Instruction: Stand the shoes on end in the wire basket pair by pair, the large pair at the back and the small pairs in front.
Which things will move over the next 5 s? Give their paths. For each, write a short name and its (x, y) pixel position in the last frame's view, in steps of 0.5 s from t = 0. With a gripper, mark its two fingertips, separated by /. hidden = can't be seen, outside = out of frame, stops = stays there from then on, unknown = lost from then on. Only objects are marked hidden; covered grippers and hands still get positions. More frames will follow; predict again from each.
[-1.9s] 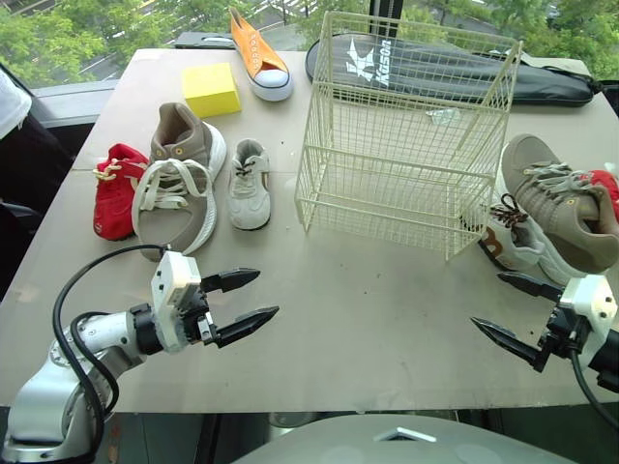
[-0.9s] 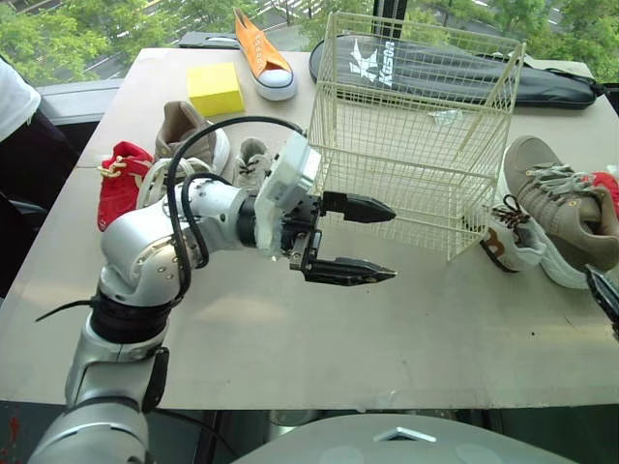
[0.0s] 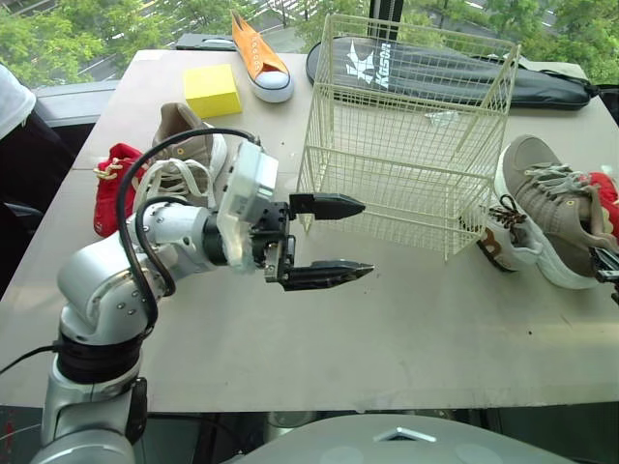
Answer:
large taupe sneaker: (561, 211) (582, 118) (453, 108) (406, 147) (369, 161) (368, 72) (366, 66) (413, 43) (490, 24) (474, 62) (466, 77)
left gripper: (366, 207)/(374, 268) (339, 112)/(343, 131) (275, 0)/(284, 0) (313, 85)/(319, 92) (343, 134)/(346, 146) (337, 39)/(345, 52) (332, 32)/(343, 46) (325, 84)/(343, 113) (317, 157)/(344, 205) (325, 152)/(354, 202) (321, 152)/(350, 200)
right gripper: (591, 248)/(595, 275) outside (574, 133)/(568, 142) (523, 88)/(517, 131) (477, 53)/(465, 116) (448, 60)/(413, 80) (422, 42)/(407, 55) outside outside (491, 64)/(484, 76) (528, 72)/(490, 110)

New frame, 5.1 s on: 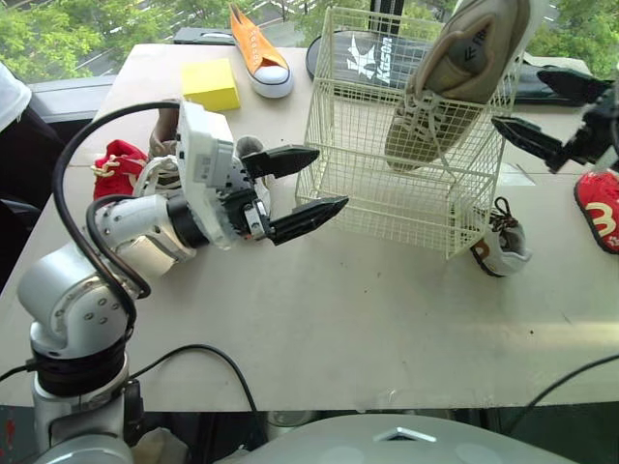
large taupe sneaker: (179, 182) (179, 182) (181, 125) (183, 67) (282, 37) (382, 23) (388, 51) (390, 67) stops
left gripper: (319, 153)/(348, 199) (165, 139)/(169, 145) (158, 81)/(165, 90) (151, 23)/(160, 34) (245, 6)/(267, 12) (340, 4)/(376, 8) (337, 22)/(378, 46) (321, 67)/(361, 100) (323, 117)/(354, 155) (343, 159)/(363, 205) (363, 202)/(372, 255)
right gripper: (537, 73)/(491, 119) (441, 134)/(427, 230) (442, 134)/(422, 225) (443, 133)/(418, 220) (487, 123)/(439, 200) (535, 114)/(464, 179) (553, 116)/(481, 169) (565, 127)/(510, 178) (552, 157)/(516, 201) (527, 194)/(501, 224) (501, 232)/(487, 248)

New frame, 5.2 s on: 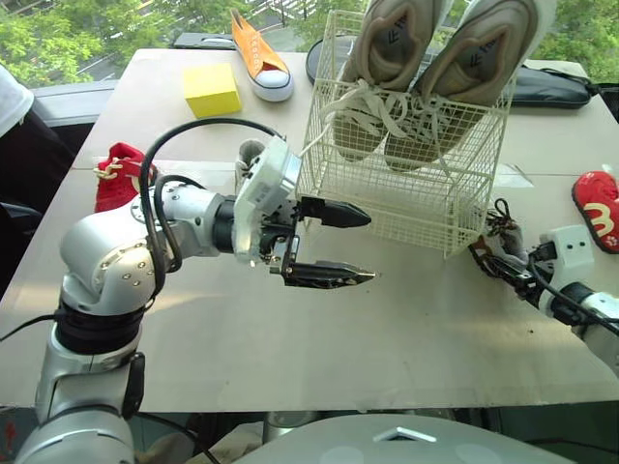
small white shoe: (496, 239) (557, 257) (487, 261) (419, 229) (434, 175) (449, 121) (470, 76) (517, 68) (471, 123) (446, 140) (442, 141)
left gripper: (371, 219)/(375, 276) (385, 195)/(392, 239) (409, 193)/(410, 225) (377, 205)/(387, 228) (386, 159)/(397, 177) (395, 113)/(407, 126) (389, 94)/(401, 109) (322, 188)/(333, 231) (322, 194)/(337, 240) (313, 193)/(330, 234) (250, 179)/(258, 190)
right gripper: (491, 246)/(481, 257) (585, 267)/(579, 285) (531, 236)/(540, 273) (433, 190)/(459, 230) (438, 147)/(451, 175) (443, 104)/(443, 121) (460, 70)/(450, 79) (524, 73)/(515, 87) (485, 117)/(473, 140) (498, 118)/(470, 169) (470, 164)/(449, 242)

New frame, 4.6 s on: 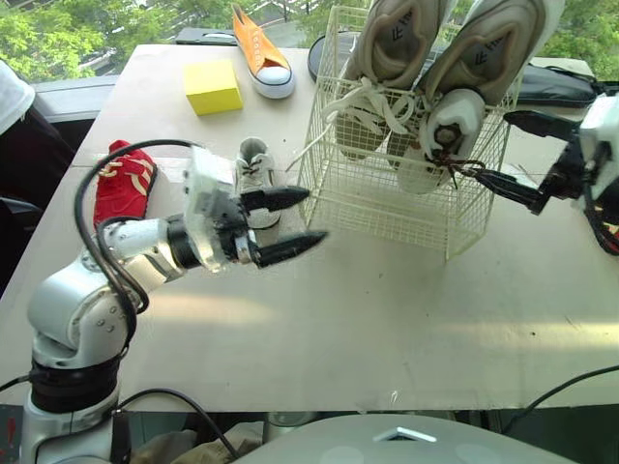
small white shoe: (258, 184) (258, 184) (262, 177) (280, 46) (368, 62) (374, 92) (362, 111) (352, 127) stops
left gripper: (310, 192)/(328, 233) (235, 176)/(241, 180) (256, 184)/(253, 192) (253, 21)/(264, 33) (334, 64)/(344, 79) (332, 96)/(360, 131) (363, 136)/(383, 179) (393, 168)/(406, 216) (412, 165)/(428, 213) (431, 162)/(451, 210) (438, 162)/(458, 211)
right gripper: (503, 116)/(471, 173) (461, 176)/(443, 259) (448, 196)/(424, 275) (486, 173)/(442, 236) (524, 182)/(467, 243) (531, 177)/(471, 237) outside outside outside (615, 226)/(604, 233) (612, 225)/(600, 233)

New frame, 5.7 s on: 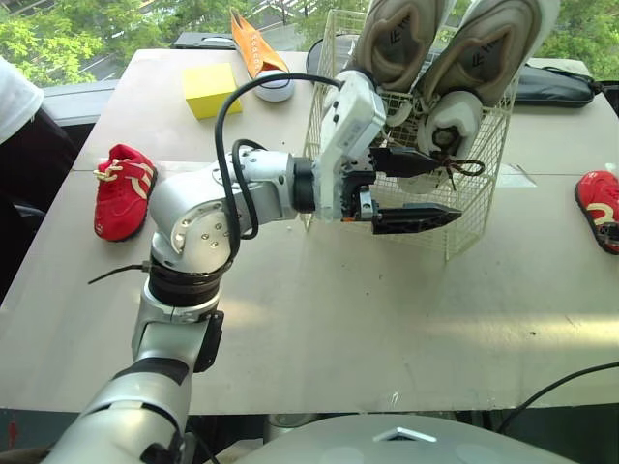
small red shoe: (603, 213) (601, 206) (601, 201) (600, 203) (602, 204) (605, 206) (607, 207) (574, 123) (467, 156) (363, 208) (372, 189)
left gripper: (442, 164)/(462, 214) (439, 166)/(462, 215) (438, 165)/(458, 215) (436, 162)/(457, 213) (435, 164)/(456, 214) (434, 166)/(455, 216) (433, 168)/(454, 218) (388, 103)/(400, 122) (357, 113)/(365, 123) (361, 187)/(371, 203) (356, 175)/(365, 184)
right gripper: (607, 224)/(595, 232) (612, 224)/(600, 230) (613, 220)/(603, 227) outside outside outside (602, 179)/(586, 213) (580, 158)/(567, 177) (503, 179)/(500, 196) (411, 192)/(422, 206) (405, 160)/(420, 226)

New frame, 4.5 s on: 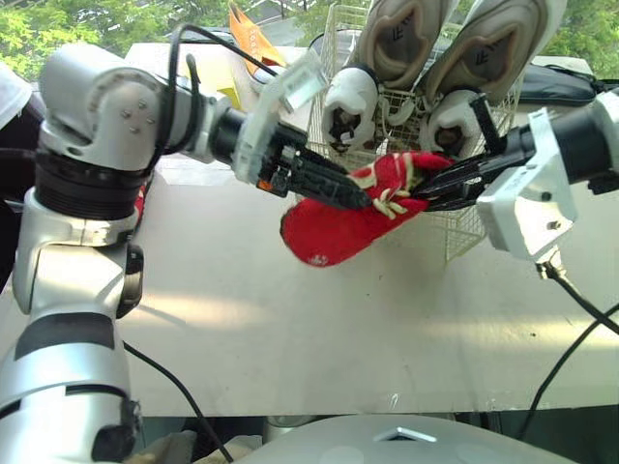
small red shoe: (363, 208) (372, 189) (366, 135) (364, 124) (358, 132) (360, 134) (374, 138) (393, 146) (411, 154) (415, 162) (409, 171)
left gripper: (361, 187)/(371, 203) (356, 175)/(365, 184) (337, 132)/(349, 147) (335, 120)/(346, 136) (333, 130)/(343, 145) (329, 133)/(344, 152) (340, 137)/(354, 156) (359, 146)/(371, 159) (379, 154)/(388, 161) (383, 162)/(391, 168) (378, 168)/(385, 176)
right gripper: (411, 192)/(422, 206) (405, 160)/(420, 226) (406, 144)/(386, 170) (386, 152)/(380, 161) (378, 152)/(370, 160) (382, 152)/(373, 161) (396, 151)/(387, 159) (412, 148)/(404, 155) (429, 145)/(421, 151) (429, 156)/(421, 162) (417, 177)/(409, 183)

